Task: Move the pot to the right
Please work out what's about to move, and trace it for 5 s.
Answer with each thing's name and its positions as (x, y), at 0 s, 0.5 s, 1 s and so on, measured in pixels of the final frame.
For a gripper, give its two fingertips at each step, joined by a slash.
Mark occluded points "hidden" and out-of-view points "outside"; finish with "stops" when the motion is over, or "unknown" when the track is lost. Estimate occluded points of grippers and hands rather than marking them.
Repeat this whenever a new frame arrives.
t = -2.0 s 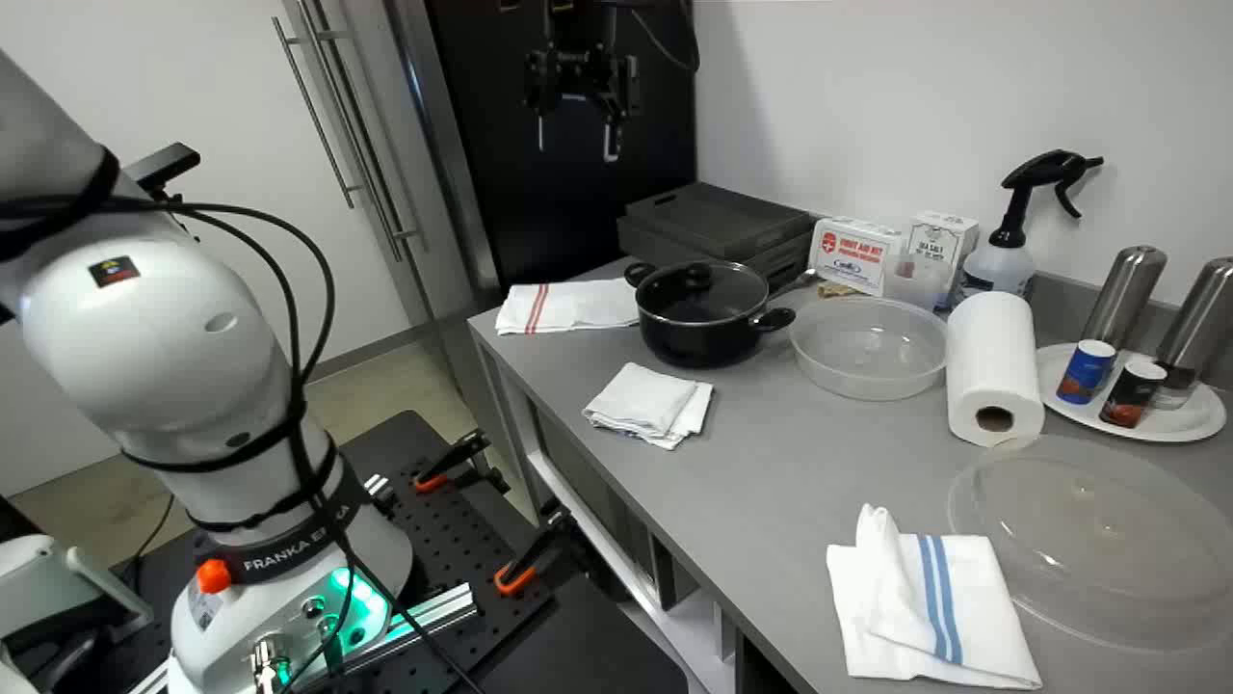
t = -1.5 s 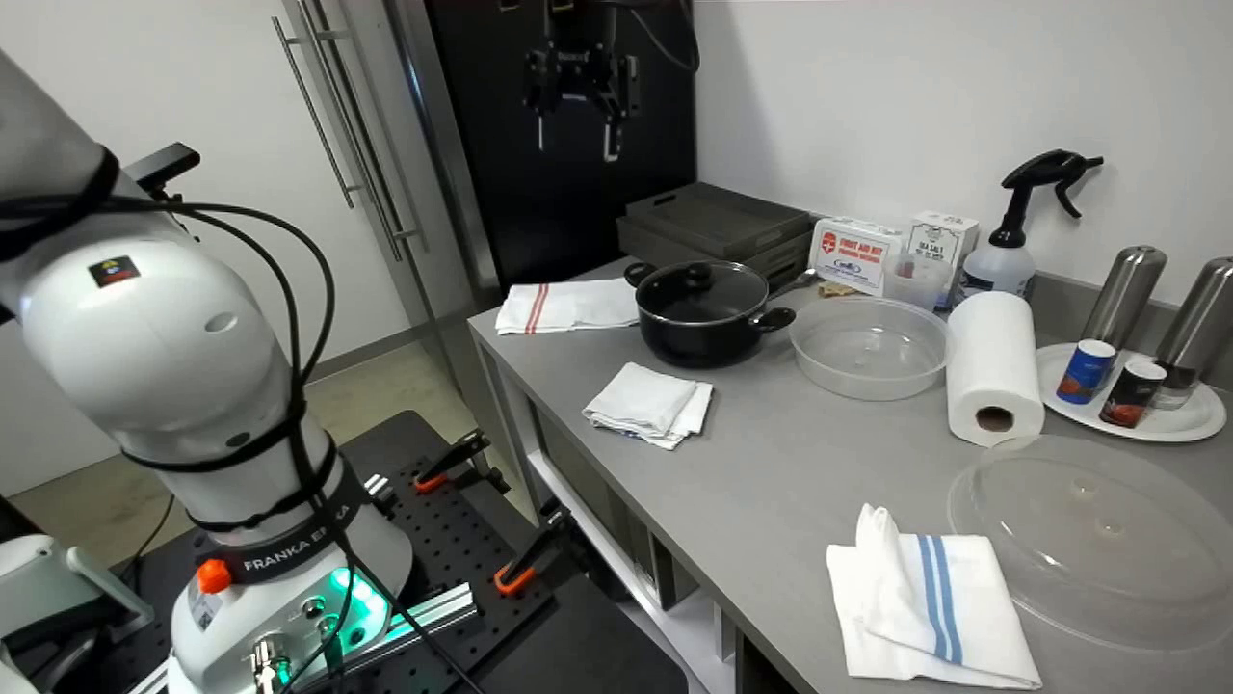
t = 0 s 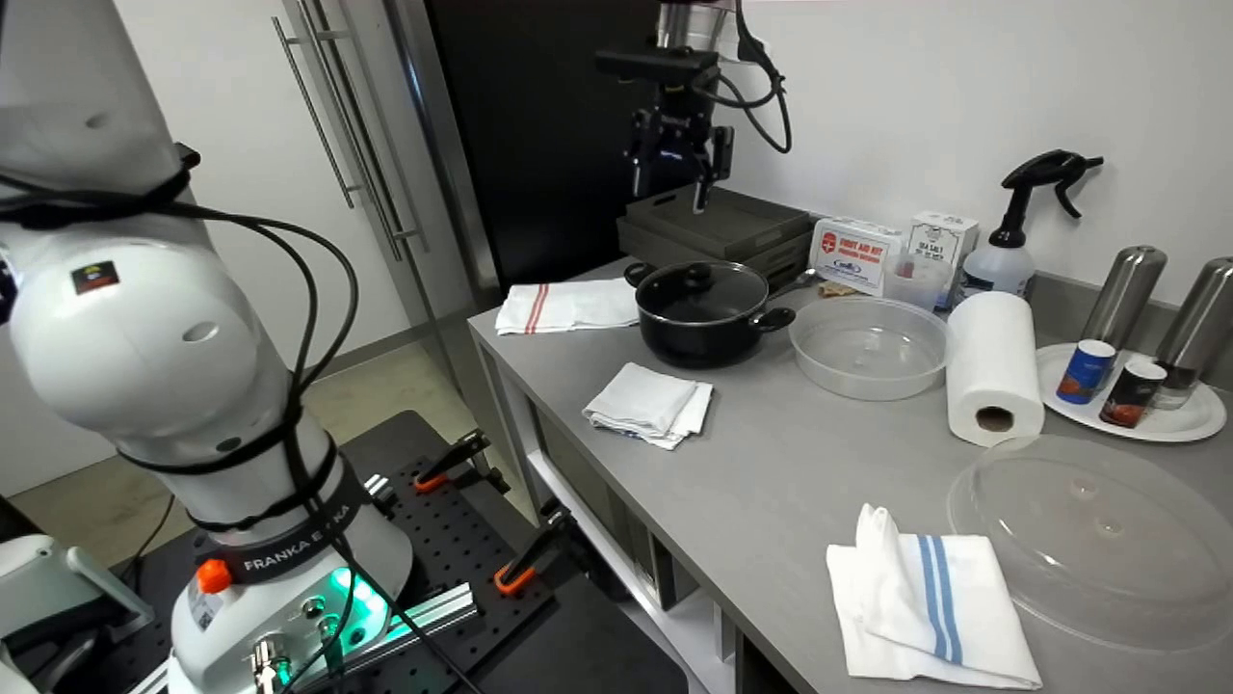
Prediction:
gripper: (698, 213)/(645, 198) (762, 249)/(711, 232) (797, 276)/(747, 259) (822, 295)/(774, 277) (834, 313)/(786, 295) (830, 330)/(784, 311) (830, 334)/(784, 315) (827, 337)/(781, 318) (823, 340)/(778, 321) (825, 345)/(779, 325) (809, 343)/(783, 332)

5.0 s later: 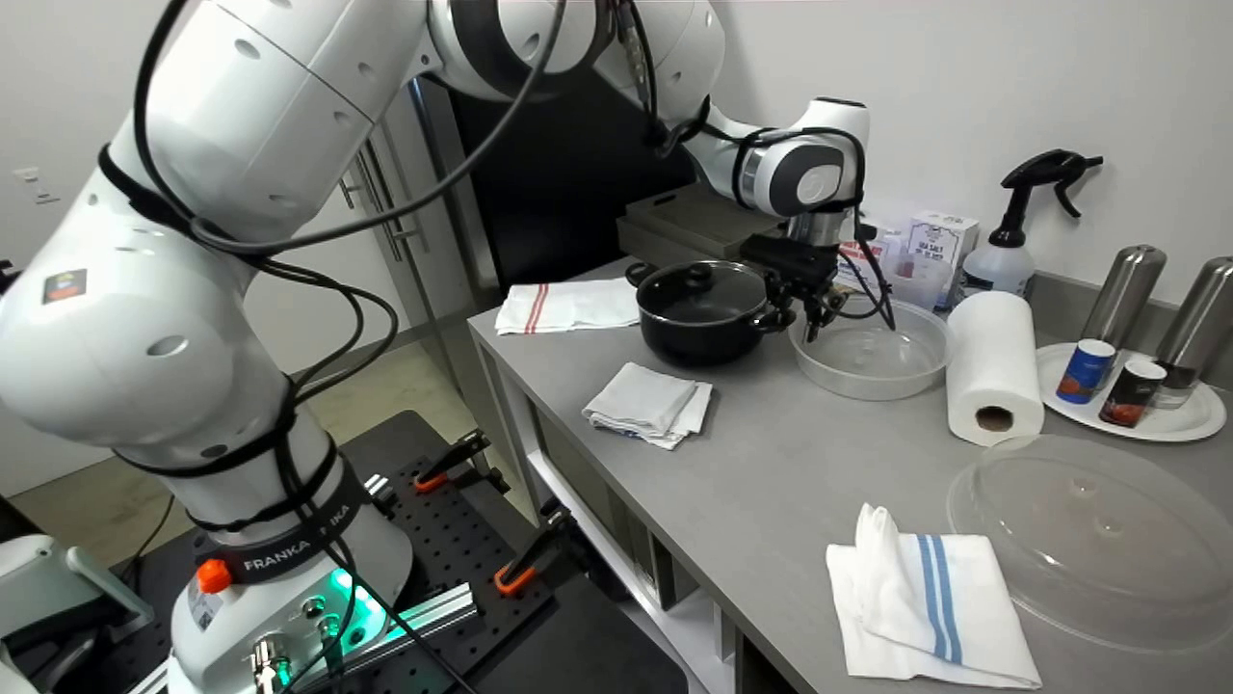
black pot with glass lid: (705, 312) (707, 314) (709, 314) (710, 317) (711, 322) (714, 333) (721, 344) (732, 355) (741, 364) (750, 372) (759, 380)
gripper: (809, 343)/(783, 332) (801, 341)/(786, 335) (795, 341)/(790, 339) (795, 343)/(790, 341) (798, 352)/(793, 350) (803, 367)/(798, 364) (811, 384)/(806, 381) (826, 397)/(821, 393) (840, 408)/(835, 404) (844, 425)/(839, 420) (853, 441)/(849, 436)

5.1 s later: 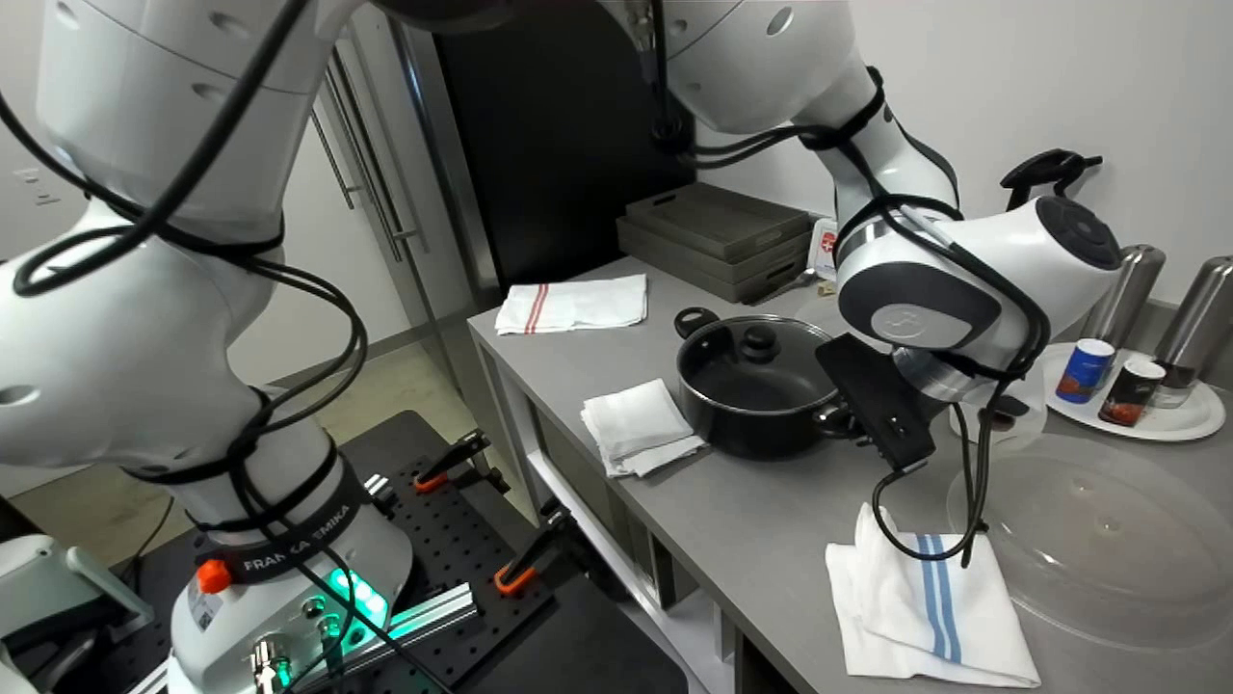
black pot with glass lid: (761, 382) (769, 388) (778, 394) (784, 398) (783, 404) (779, 412) (777, 416) (778, 420) (778, 429) (779, 438) (781, 449)
gripper: (855, 446)/(851, 440) (863, 460)/(859, 453) (861, 469)/(859, 461) (844, 476)/(842, 469) (822, 492)/(820, 484) (805, 495)/(803, 487) (788, 513)/(787, 504) (784, 525)/(783, 517) (784, 536)/(784, 527) (781, 550)/(782, 541) (776, 562)/(777, 553)

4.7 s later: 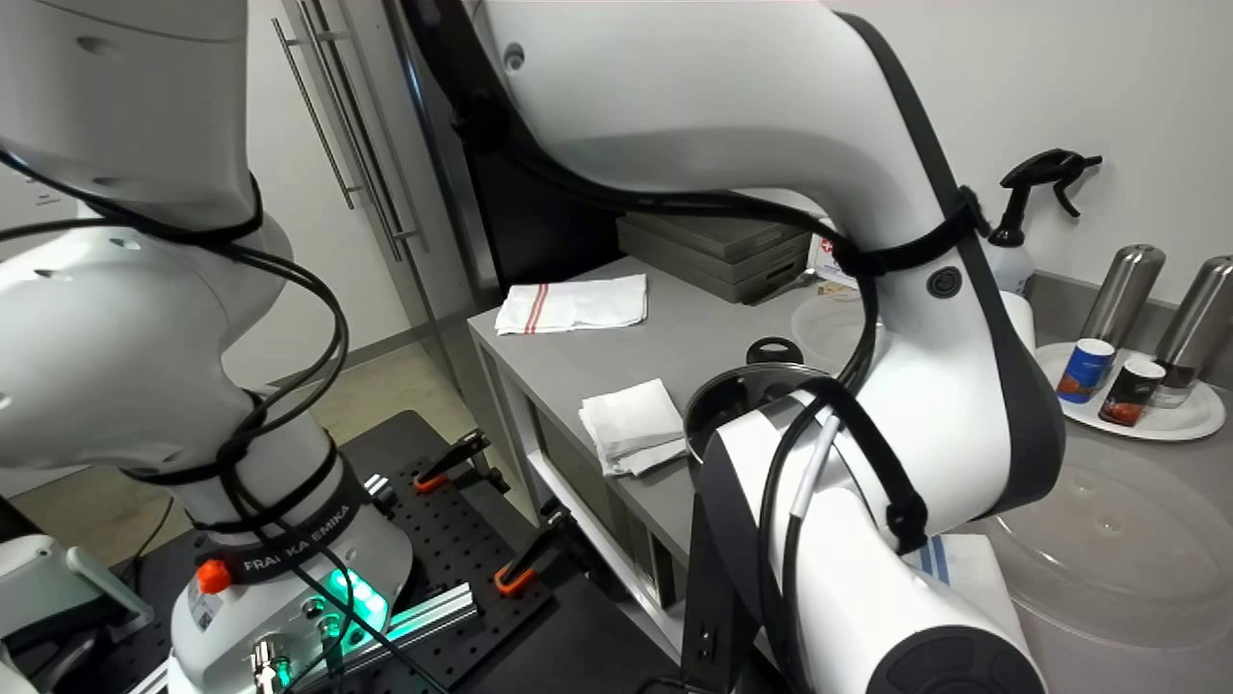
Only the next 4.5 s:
white towel with blue stripes: (929, 601) (938, 610) (942, 613) stops
gripper: (779, 556)/(780, 547) (772, 571)/(773, 562) (769, 587)/(770, 578) (769, 587)/(770, 578) (772, 588)/(772, 577) (773, 612)/(777, 563) (783, 601)/(785, 546) (803, 608)/(803, 523) (807, 595)/(794, 492) (779, 527)/(748, 432)

